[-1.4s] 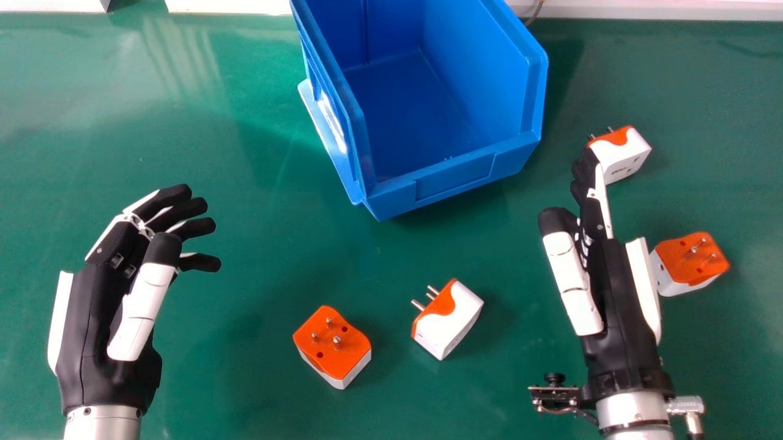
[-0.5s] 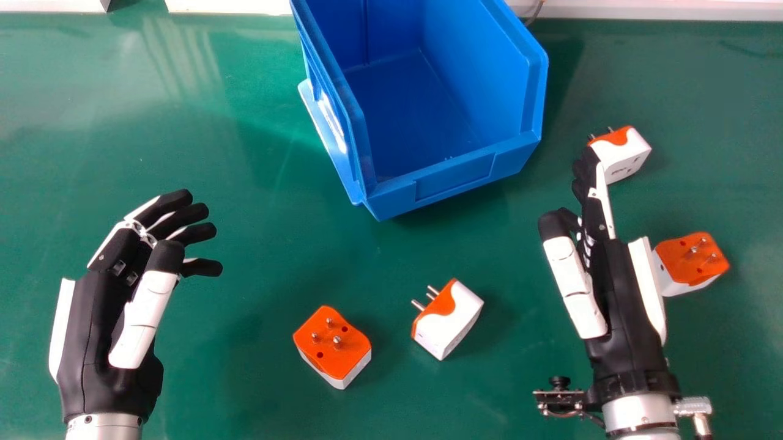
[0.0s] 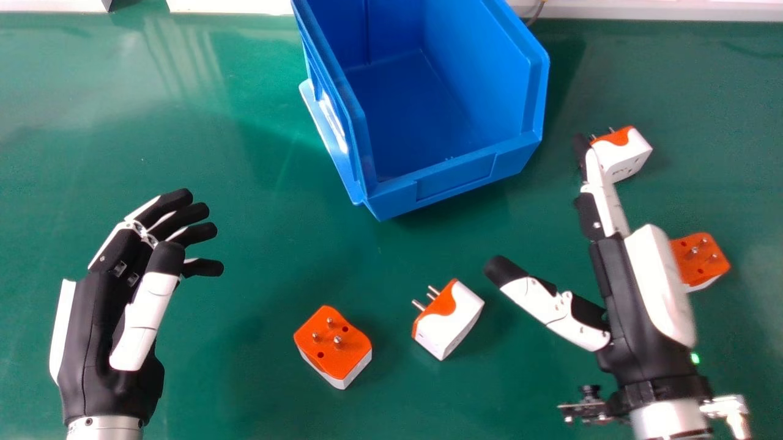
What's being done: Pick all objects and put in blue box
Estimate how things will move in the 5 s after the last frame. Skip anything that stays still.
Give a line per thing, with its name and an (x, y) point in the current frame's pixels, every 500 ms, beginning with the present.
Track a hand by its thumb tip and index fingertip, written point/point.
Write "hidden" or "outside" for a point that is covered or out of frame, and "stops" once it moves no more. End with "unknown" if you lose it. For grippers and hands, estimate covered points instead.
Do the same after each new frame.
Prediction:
orange and white plug adapter: (688, 264) (688, 264) (688, 264) (688, 264) (688, 264) (688, 264) (688, 264) (688, 264) (688, 264) (691, 262) (702, 253)
left robot hand: (170, 247)/(187, 196) (170, 247)/(186, 195) (169, 248)/(185, 195) (169, 248)/(184, 194) (168, 247)/(182, 194) (163, 245)/(181, 193) (159, 244)/(179, 196) (156, 246)/(178, 202) (155, 252)/(178, 208) stops
right robot hand: (491, 264)/(580, 138) (524, 274)/(624, 154) (557, 284)/(667, 169) (590, 295)/(711, 185) (606, 302)/(714, 204) (622, 292)/(732, 203) (627, 285)/(738, 201) (626, 282)/(730, 200) (624, 282)/(716, 202) (640, 290)/(712, 210) (673, 292)/(713, 219)

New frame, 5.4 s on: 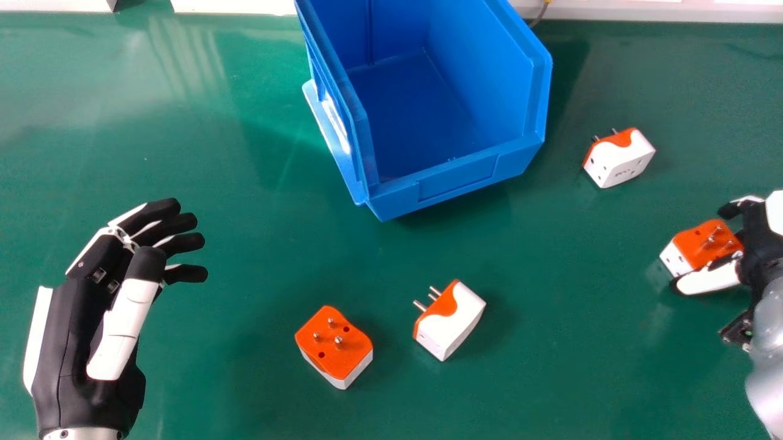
orange and white plug adapter: (701, 251) (694, 251) (689, 256) (683, 251) (663, 230) (591, 206) (512, 158) (462, 97) (432, 65) (415, 92) (409, 101)
left robot hand: (152, 252)/(175, 205) (152, 255)/(175, 210) (152, 256)/(174, 210) (153, 255)/(175, 209) (155, 251)/(179, 204) (158, 246)/(181, 199) (157, 242)/(179, 194) stops
right robot hand: (674, 286)/(721, 213) (666, 287)/(710, 218) (660, 294)/(708, 224) (652, 292)/(704, 218) (629, 277)/(684, 191) (562, 260)/(605, 156) (492, 216)/(520, 104) (450, 154)/(468, 44) (429, 118)/(436, 16) (418, 141)/(417, 48) (414, 148)/(411, 58)

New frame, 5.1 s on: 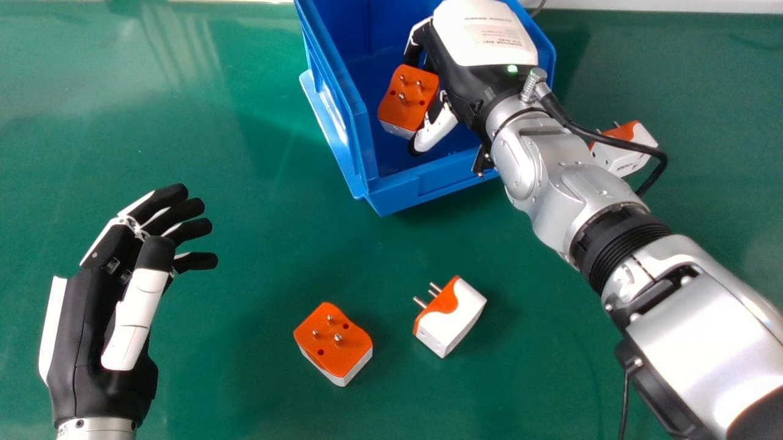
orange and white plug adapter: (409, 101) (417, 112) (425, 123) (446, 123) stops
right robot hand: (414, 149)/(410, 59) (420, 153)/(408, 48) (426, 157)/(407, 38) (424, 153)/(402, 25) (433, 128)/(423, 4) (464, 158)/(475, 0) (489, 213)/(544, 39) (530, 192)/(641, 31) (556, 193)/(655, 55) (564, 189)/(644, 73) (571, 183)/(646, 82)

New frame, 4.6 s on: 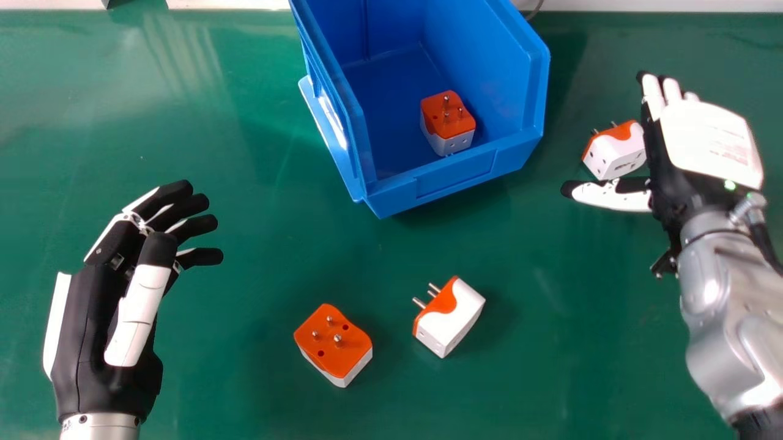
left robot hand: (163, 237)/(187, 187) (161, 239)/(186, 189) (160, 241)/(185, 191) (158, 243)/(184, 193) (156, 245)/(182, 196) (153, 246)/(178, 196) (150, 245)/(174, 197) (149, 244)/(172, 199) (151, 248)/(174, 204) (148, 253)/(170, 207) (148, 257)/(169, 210)
right robot hand: (565, 188)/(641, 76) (572, 182)/(648, 83) (578, 176)/(654, 91) (579, 175)/(656, 100) (571, 180)/(650, 111) (572, 187)/(649, 121) (577, 188)/(651, 124) (579, 182)/(650, 123) (577, 177)/(648, 120) (578, 176)/(645, 121) (581, 176)/(639, 125)

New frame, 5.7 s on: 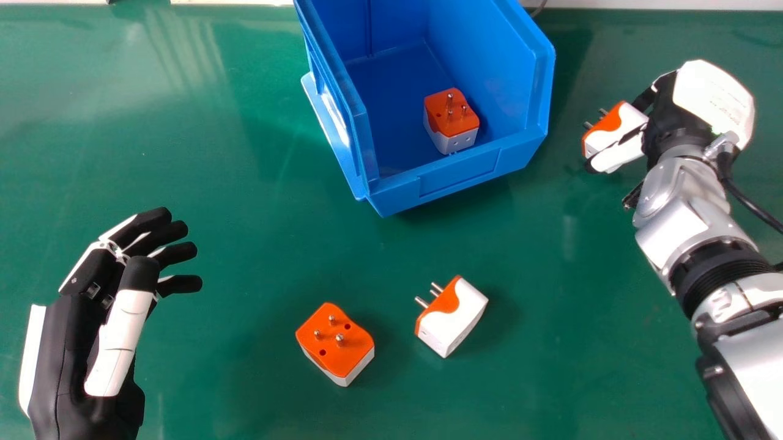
orange and white plug adapter: (615, 133) (615, 134) (623, 124) (639, 112) (634, 129) (576, 167) (506, 159) (459, 111) (445, 77) (429, 86) (421, 107)
left robot hand: (144, 260)/(166, 214) (144, 258)/(165, 212) (146, 254)/(166, 209) (148, 250)/(168, 205) (150, 247)/(169, 201) (156, 246)/(173, 196) (156, 245)/(173, 193) (153, 240)/(169, 189) (157, 243)/(172, 195) stops
right robot hand: (587, 165)/(635, 104) (587, 165)/(634, 104) (595, 158)/(642, 94) (611, 153)/(658, 80) (606, 175)/(653, 92) (553, 218)/(590, 124) (489, 213)/(516, 112) (448, 165)/(465, 64) (440, 126)/(450, 30) (430, 132)/(433, 43) (424, 149)/(422, 66)

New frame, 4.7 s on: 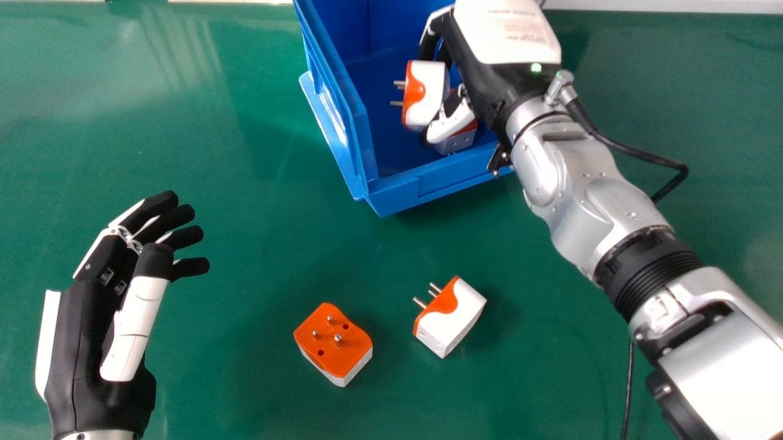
orange and white plug adapter: (422, 94) (420, 115) (429, 120) (432, 119) (428, 125) (420, 136) stops
right robot hand: (426, 138)/(426, 53) (422, 156)/(420, 75) (433, 158)/(428, 81) (433, 157)/(434, 81) (429, 155)/(436, 68) (417, 151)/(433, 41) (418, 137)/(439, 21) (440, 106)/(456, 4) (453, 178)/(482, 38) (459, 267)/(502, 89) (448, 316)/(487, 158)

